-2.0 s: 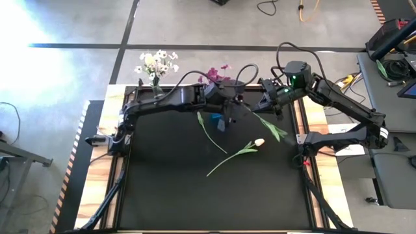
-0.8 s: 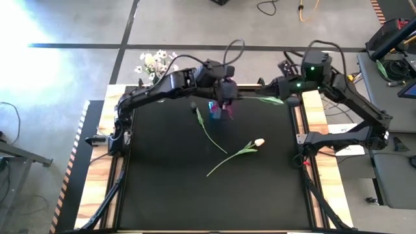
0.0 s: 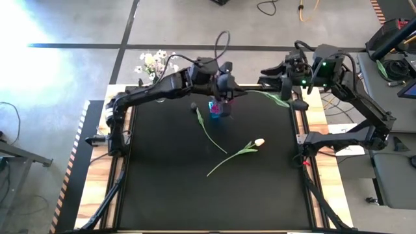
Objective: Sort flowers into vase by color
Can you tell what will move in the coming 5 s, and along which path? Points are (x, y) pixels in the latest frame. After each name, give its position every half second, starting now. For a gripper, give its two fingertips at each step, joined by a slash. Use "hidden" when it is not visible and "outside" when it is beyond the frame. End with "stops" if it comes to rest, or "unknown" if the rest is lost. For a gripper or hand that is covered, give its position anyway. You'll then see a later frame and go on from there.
black tulip: (272, 98) (263, 88) (240, 68) (232, 55) (228, 51) (231, 50) (229, 53) (222, 63) (218, 67) (222, 59) (226, 50)
robot's left gripper: (247, 93)/(247, 93) (239, 94)/(239, 94) (229, 86)/(229, 86) (227, 80)/(227, 80) (225, 76)/(225, 76) (227, 78)/(227, 78) (225, 77)/(225, 80) (207, 70)/(208, 75) (188, 68)/(190, 73) stops
robot's right gripper: (261, 78)/(262, 72) (268, 48)/(272, 41) (261, 48)/(263, 41) (235, 62)/(235, 55) (233, 59)/(233, 53) (229, 58)/(229, 54) (231, 56)/(231, 56) (222, 67)/(222, 67) (214, 74)/(214, 74) (215, 72)/(215, 72) (226, 55)/(226, 55)

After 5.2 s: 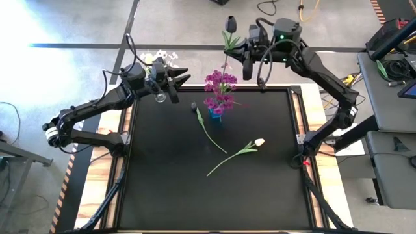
black tulip: (228, 47) (221, 56) (226, 58) (251, 51) (249, 61) (247, 70) (241, 75) (235, 80) (232, 85) stops
robot's right gripper: (227, 51)/(227, 51) (217, 63)/(217, 63) (218, 62)/(218, 62) (249, 56)/(249, 56) (249, 69)/(250, 69) (244, 74)/(244, 74) (237, 77)/(237, 77) (232, 82)/(232, 81) (227, 89)/(227, 88) (231, 92)/(233, 88) (235, 92)/(236, 89)

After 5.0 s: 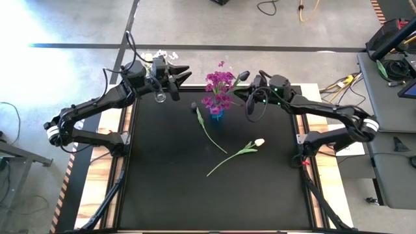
white tulip: (239, 153) (239, 153) (239, 153) (239, 153) (239, 153) (239, 153) (239, 153) (239, 153) (242, 154) (245, 154) (250, 153)
robot's left gripper: (190, 68)/(192, 73) (192, 74)/(194, 78) (196, 82)/(196, 84) (198, 87)/(198, 87) (199, 95)/(199, 95) (210, 138)/(210, 138) (228, 158)/(228, 158) (230, 161)/(231, 161) (232, 155)/(234, 158) (235, 157)/(236, 158) (246, 155)/(246, 155)
robot's right gripper: (235, 92)/(236, 89) (240, 89)/(240, 89) (252, 71)/(252, 70) (242, 66)/(242, 66) (249, 61)/(249, 61) (266, 76)/(266, 76) (276, 83)/(276, 83) stops

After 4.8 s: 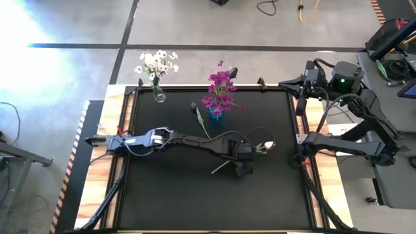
white tulip: (246, 154) (249, 153) (247, 152) (203, 117) (160, 81) (144, 71) (136, 64) (141, 63) (144, 65) (143, 73) (142, 80)
robot's left gripper: (242, 156)/(242, 156) (249, 155)/(249, 155) (242, 155)/(242, 155) (207, 122)/(207, 122) (167, 90)/(167, 90) (144, 74)/(144, 74) (137, 64)/(137, 64) (143, 63)/(143, 63) (146, 67)/(146, 67) (145, 74)/(146, 74) (145, 74)/(148, 75)
robot's right gripper: (278, 84)/(278, 84) (280, 83)/(280, 83) (281, 82)/(281, 82) (277, 76)/(277, 76) (260, 65)/(260, 65) (255, 57)/(255, 57) (256, 52)/(256, 52) stops

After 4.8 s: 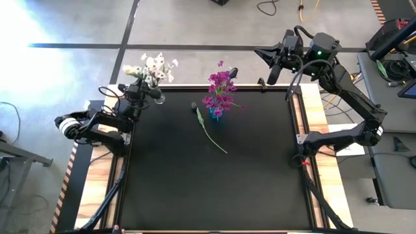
white tulip: (141, 78) (143, 83) (145, 87) (147, 88) stops
robot's left gripper: (145, 74)/(147, 75) (145, 74)/(149, 75) (144, 78)/(149, 80) (144, 83)/(149, 85) (134, 85)/(139, 88) (136, 99)/(138, 101) (130, 94)/(132, 96) (153, 93)/(154, 94) (180, 118)/(180, 118) (194, 128)/(194, 128) (202, 124)/(203, 124)
robot's right gripper: (256, 50)/(256, 50) (256, 50)/(256, 50) (256, 50)/(256, 50) (256, 50)/(256, 50) (256, 51)/(256, 51) (253, 63)/(253, 63) (262, 66)/(262, 66) (264, 69)/(264, 69) (269, 70)/(269, 70) (271, 73)/(271, 73) (272, 73)/(272, 73)

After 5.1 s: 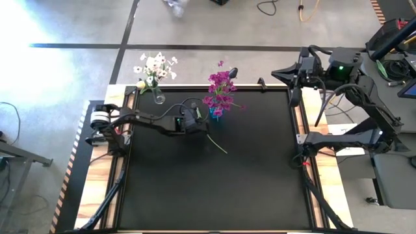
black tulip: (204, 127) (204, 126) (204, 125) (202, 125) (197, 127) (196, 127) (198, 126) (197, 112) (201, 95) (204, 77) (209, 65)
robot's left gripper: (202, 125)/(204, 125) (197, 124)/(203, 123) (197, 121)/(203, 120) (199, 122)/(199, 122) (194, 121)/(195, 121) (191, 124)/(197, 123) (193, 121)/(196, 121) (196, 105)/(196, 105) (197, 69)/(197, 69) (204, 57)/(204, 57) (210, 60)/(210, 60)

